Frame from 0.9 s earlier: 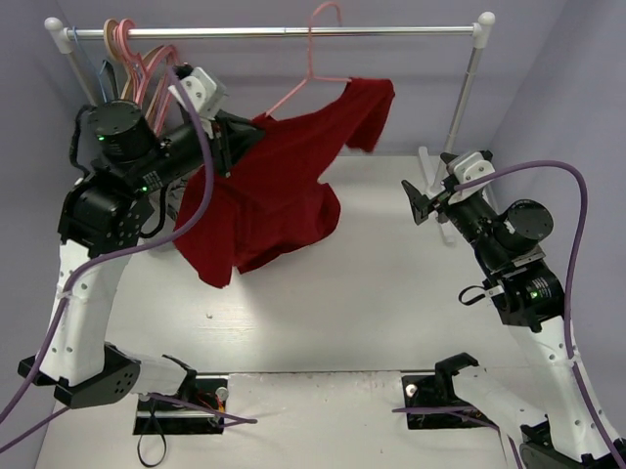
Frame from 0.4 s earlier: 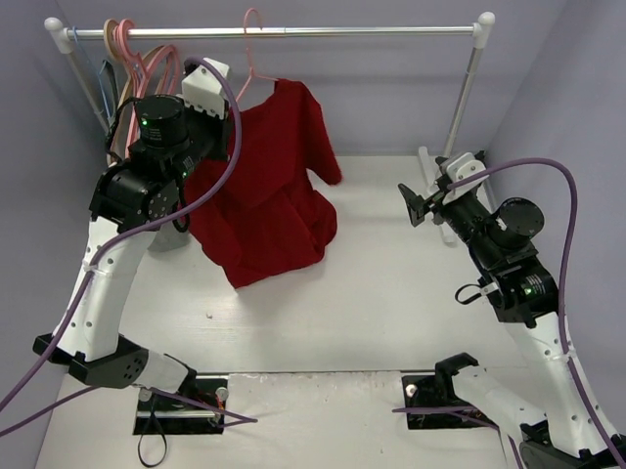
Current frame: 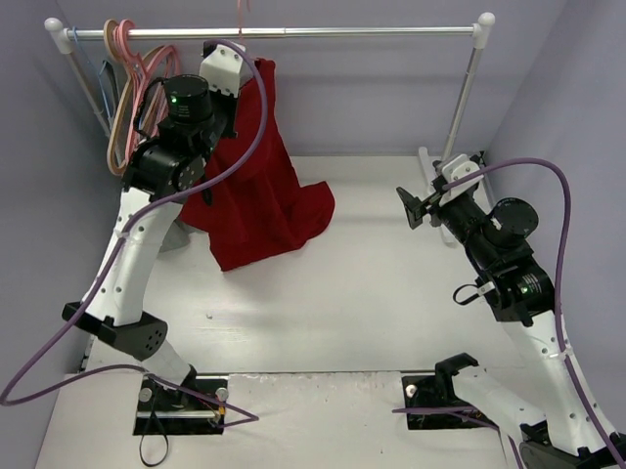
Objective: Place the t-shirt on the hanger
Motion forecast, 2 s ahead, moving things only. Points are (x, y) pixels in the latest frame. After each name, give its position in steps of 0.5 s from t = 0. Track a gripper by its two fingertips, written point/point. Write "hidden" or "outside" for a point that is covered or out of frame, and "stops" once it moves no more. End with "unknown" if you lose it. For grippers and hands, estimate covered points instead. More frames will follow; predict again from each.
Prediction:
pink plastic hanger: (239, 70) (235, 88) (240, 91) stops
robot's left gripper: (225, 104)/(226, 105) (212, 123)/(230, 128) (168, 178)/(201, 183) (156, 270)/(187, 272) (144, 286)/(176, 287)
robot's right gripper: (399, 187)/(430, 164) (396, 202)/(427, 181) (378, 195)/(414, 182) (401, 222)/(439, 216) (410, 230)/(449, 225)

